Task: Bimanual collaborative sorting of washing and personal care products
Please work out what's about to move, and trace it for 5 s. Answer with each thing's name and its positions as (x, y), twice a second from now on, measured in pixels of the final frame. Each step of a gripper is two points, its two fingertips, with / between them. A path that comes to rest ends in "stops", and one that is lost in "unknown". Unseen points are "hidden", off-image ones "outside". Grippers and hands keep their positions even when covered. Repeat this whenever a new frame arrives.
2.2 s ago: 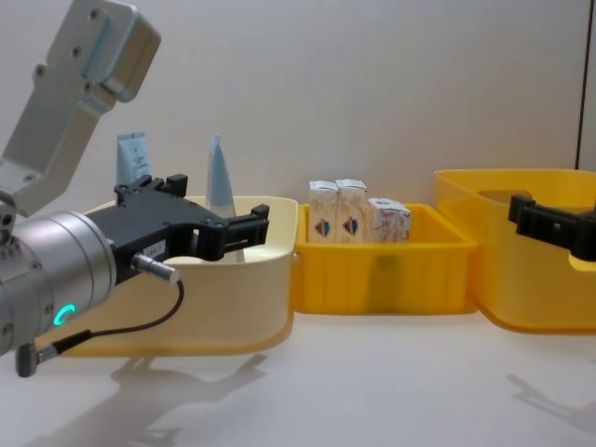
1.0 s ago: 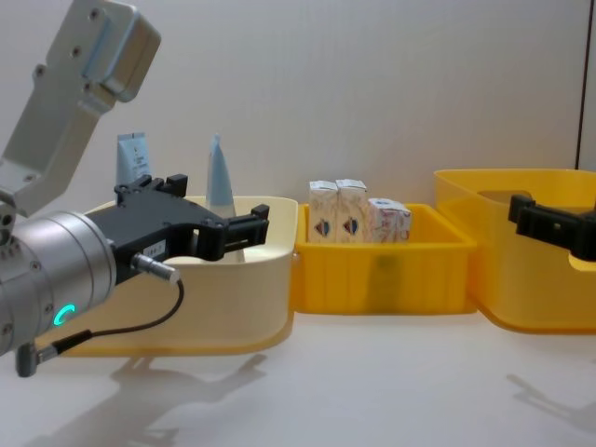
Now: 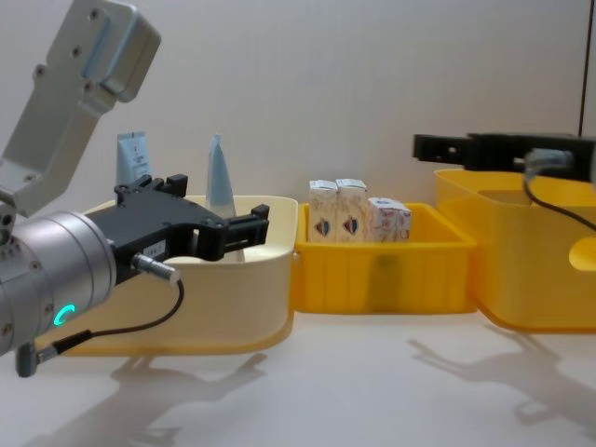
pink patterned soap box: (387, 245) (387, 245) (387, 245) (387, 245) (387, 245) (387, 245) (387, 245) (387, 245) (385, 229) (384, 189) (383, 149)
right gripper: (417, 147)/(472, 144) (358, 142)/(410, 138) (359, 148)/(425, 145) (356, 166)/(428, 165) (345, 189)/(420, 189) (338, 200)/(415, 199) (343, 209)/(415, 207) (353, 213)/(407, 210) (363, 197)/(400, 195) (364, 156)/(402, 154) (365, 114)/(403, 113)

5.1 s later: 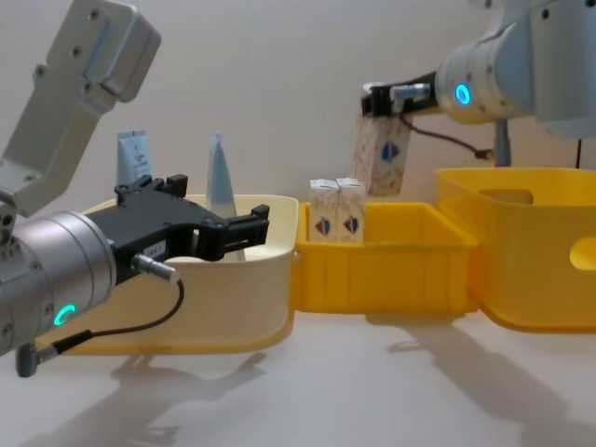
pink patterned soap box: (383, 141) (463, 108) (544, 75) (542, 107) (525, 161) (511, 218) (507, 240) stops
left gripper: (179, 186)/(263, 223) (179, 186)/(263, 223) (179, 186)/(263, 223) (179, 186)/(263, 223) (178, 185)/(262, 222) (177, 182)/(261, 219) (160, 152)/(246, 193) (126, 145)/(210, 181) (86, 164)/(169, 189) (75, 170)/(152, 190) (88, 167)/(160, 188)
right gripper: (365, 106)/(403, 105) (445, 79)/(485, 78) (526, 53)/(567, 51) (529, 78)/(569, 76) (504, 101)/(553, 102) (474, 115)/(540, 120) (460, 121)/(533, 129) stops

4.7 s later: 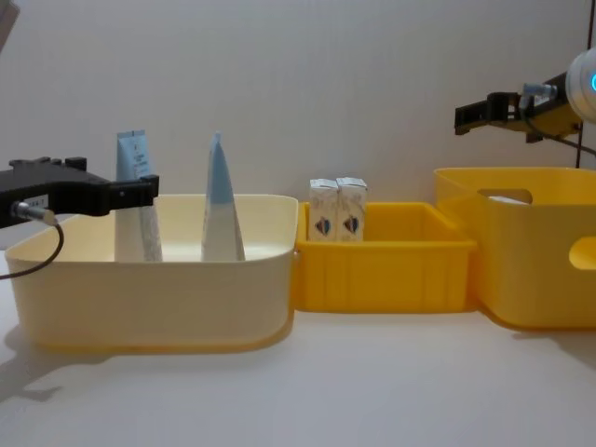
blue and white tube: (137, 217) (137, 217) (137, 217) (137, 217) (133, 217) (127, 211) (127, 198) (127, 185) (139, 138) (170, 40) (203, 0)
left gripper: (78, 169)/(153, 188) (94, 166)/(165, 188) (102, 172)/(169, 196) (103, 178)/(163, 200) (112, 184)/(154, 199) (120, 184)/(147, 192) (121, 170)/(148, 177) (123, 156)/(149, 162) (136, 114)/(162, 120) (167, 33)/(193, 34) outside
right gripper: (458, 122)/(530, 130) (458, 122)/(530, 130) (458, 122)/(530, 130) (458, 122)/(530, 130) (458, 122)/(530, 130) (458, 122)/(530, 130) (458, 122)/(530, 130) (458, 122)/(530, 130) (455, 119)/(527, 127) (447, 111)/(518, 118) (420, 94)/(486, 97)

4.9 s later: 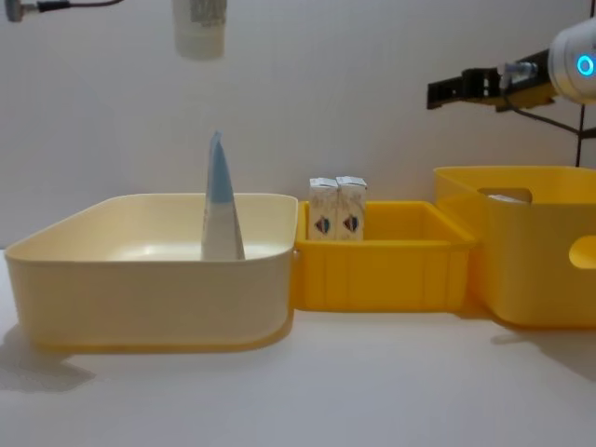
blue and white tube: (197, 0) (223, 0) (256, 0) (291, 0) (310, 0) (317, 4) (319, 11) (319, 17) (319, 19) stops
right gripper: (430, 97)/(499, 102) (379, 81)/(432, 79) (358, 85)/(409, 80) (349, 99)/(396, 86) (331, 103)/(386, 79) (315, 97)/(375, 70) (302, 86)/(360, 62) (291, 78)/(340, 59) (286, 74)/(321, 61) (281, 71)/(302, 63) (281, 71)/(301, 63)

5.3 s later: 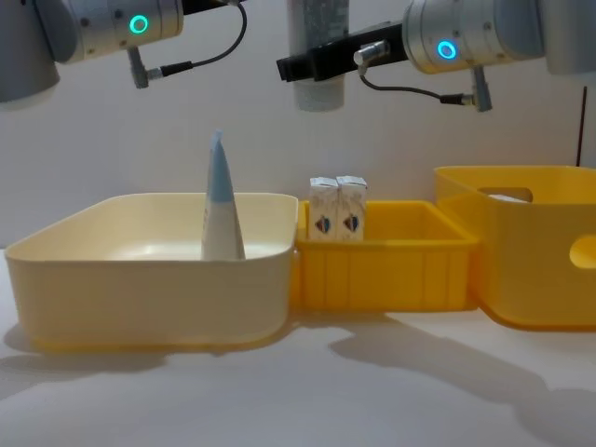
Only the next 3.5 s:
blue and white tube: (318, 23) (318, 23) (374, 12) (461, 3) (537, 6) (585, 30) (591, 82) hidden
right gripper: (280, 71)/(301, 63) (280, 71)/(301, 63) (336, 59)/(358, 53) (423, 51)/(445, 45) (498, 54)/(519, 46) (546, 68)/(567, 58) (552, 76)/(586, 66) (553, 77)/(594, 72)

